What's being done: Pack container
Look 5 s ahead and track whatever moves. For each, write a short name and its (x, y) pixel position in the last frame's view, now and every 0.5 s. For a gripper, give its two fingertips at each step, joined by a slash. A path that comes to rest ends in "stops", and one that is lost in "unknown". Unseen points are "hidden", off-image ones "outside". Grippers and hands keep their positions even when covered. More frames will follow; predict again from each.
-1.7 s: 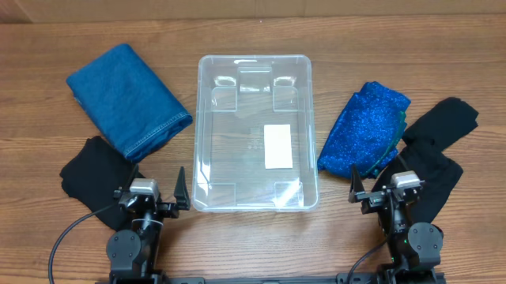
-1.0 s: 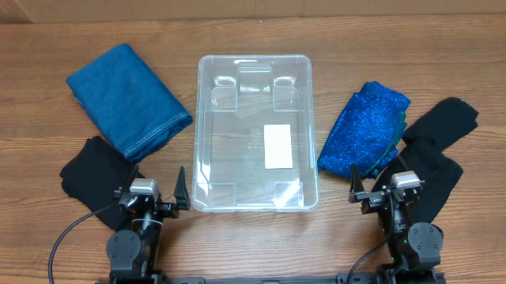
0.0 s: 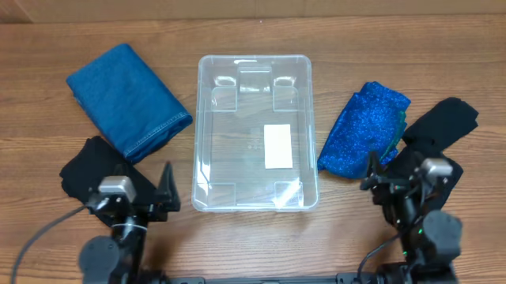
sparkly blue cloth: (364, 131) (364, 131) (364, 131) (364, 130) (362, 128) (362, 126) (362, 126) (349, 79) (279, 107) (233, 137) (240, 138)
robot's left gripper: (124, 165)/(169, 164) (113, 153)/(161, 147) (114, 154)/(162, 147) (114, 154)/(162, 147) (114, 154)/(162, 147) (114, 155)/(162, 148) stops
robot's right gripper: (371, 150)/(413, 153) (372, 120)/(411, 133) (368, 139)/(399, 156) (362, 144)/(391, 160) (357, 137)/(383, 152) (357, 131)/(381, 150) (367, 140)/(371, 144) (363, 81)/(364, 81) (257, 118)/(259, 118) (227, 131)/(234, 129) (256, 122)/(285, 117)

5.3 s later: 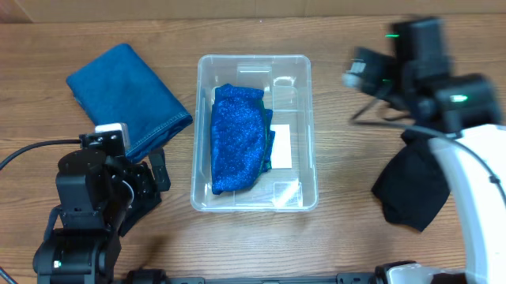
black folded cloth: (417, 185) (417, 185) (417, 185) (408, 181) (378, 121) (267, 108) (276, 115) (281, 118) (283, 125) stops
robot's right gripper: (356, 69)/(399, 87) (447, 156)/(465, 195) (427, 175)/(441, 209) (416, 191)/(416, 192) (384, 116)/(385, 116) (270, 102)/(271, 101) (265, 100)/(298, 101) (267, 86)/(301, 83) (278, 138)/(284, 137) (345, 61)/(391, 73) (453, 133)/(468, 169)

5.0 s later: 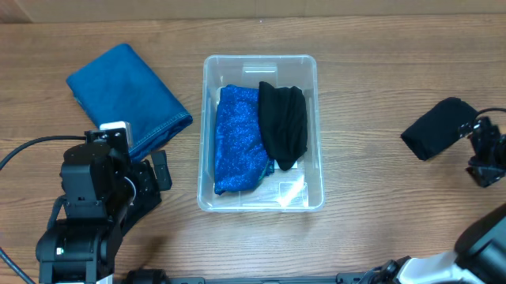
small black folded cloth: (440, 128) (440, 128) (432, 121) (416, 90) (303, 128) (235, 157) (232, 167) (237, 167) (236, 167) (236, 174) (236, 174)
robot's left gripper: (117, 161)/(164, 153) (117, 161)/(164, 153) (117, 161)/(164, 153) (117, 161)/(164, 153) (117, 161)/(164, 153) (118, 164)/(164, 157) (118, 164)/(164, 157) (118, 164)/(164, 157) (118, 164)/(164, 157) (118, 164)/(164, 157) (117, 172)/(163, 164)
robot's right gripper: (453, 133)/(468, 169) (436, 125)/(445, 155) (425, 133)/(426, 137) (413, 97)/(413, 98) (283, 148)/(285, 147) (243, 168)/(244, 167) (232, 181)/(238, 179) (251, 161)/(268, 153) (233, 188)/(234, 188) (232, 205)/(246, 196) (250, 117)/(286, 106)

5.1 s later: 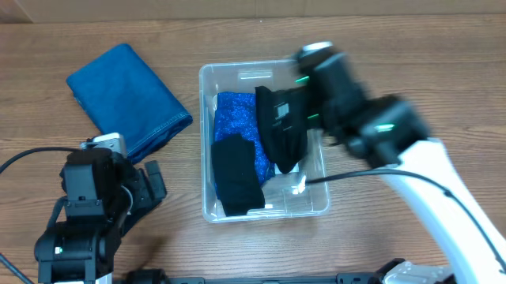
black folded cloth: (110, 185) (110, 185) (110, 185) (110, 185) (121, 181) (136, 168) (195, 130) (275, 149) (281, 159) stops
robot's left gripper: (110, 181)/(156, 168) (75, 232)/(105, 192) (82, 226)/(91, 190) (91, 217)/(99, 185) (112, 187)/(113, 185) (124, 175)/(125, 173) (202, 129)/(205, 128) (276, 150)/(279, 149) (278, 161)/(286, 159) (259, 124)/(260, 124) (268, 153)/(272, 154)
robot's right gripper: (285, 100)/(328, 95) (355, 144)/(387, 152) (354, 145)/(386, 152) (354, 145)/(386, 151) (353, 145)/(386, 152) (353, 145)/(385, 152) (365, 144)/(397, 154) (388, 144)/(418, 160) stops

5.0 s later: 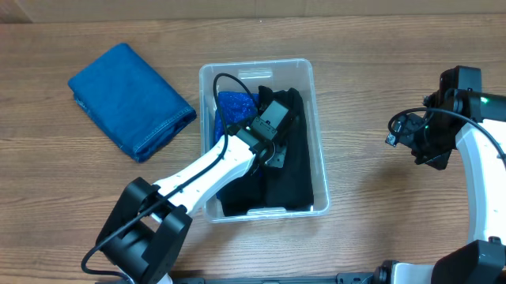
folded blue jeans: (131, 102) (131, 102) (131, 102) (131, 102) (131, 102) (140, 95) (146, 90) (142, 90) (182, 100) (255, 122) (263, 131)
robot's left gripper: (268, 153)/(272, 154) (172, 120)/(220, 118) (65, 173)/(80, 138) (98, 145)/(114, 127) (105, 145)/(118, 120) (117, 121)/(126, 100) (138, 117)/(144, 98) (146, 110)/(146, 108) (117, 71)/(118, 70) (252, 141)/(254, 142) (263, 136)/(265, 138)

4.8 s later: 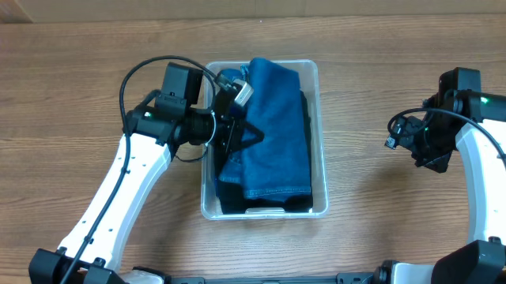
folded blue jeans: (266, 130) (259, 132) (254, 133) stops
robot's left gripper: (258, 134)/(260, 135) (250, 134)/(253, 134) (203, 119)/(242, 126) (252, 104)/(252, 104) (235, 112)/(235, 112) (264, 193)/(264, 193) (250, 149)/(259, 152) (83, 125)/(126, 98) (96, 159)/(142, 142) (114, 208)/(157, 191) (115, 208)/(157, 191)
robot's right gripper: (386, 146)/(417, 161) (386, 146)/(417, 161) (386, 145)/(417, 161) (386, 145)/(417, 161) (386, 145)/(417, 161) (387, 145)/(417, 161) (386, 145)/(417, 161) (344, 111)/(383, 113) (356, 114)/(399, 114) (355, 162)/(396, 164) (363, 167)/(405, 166)

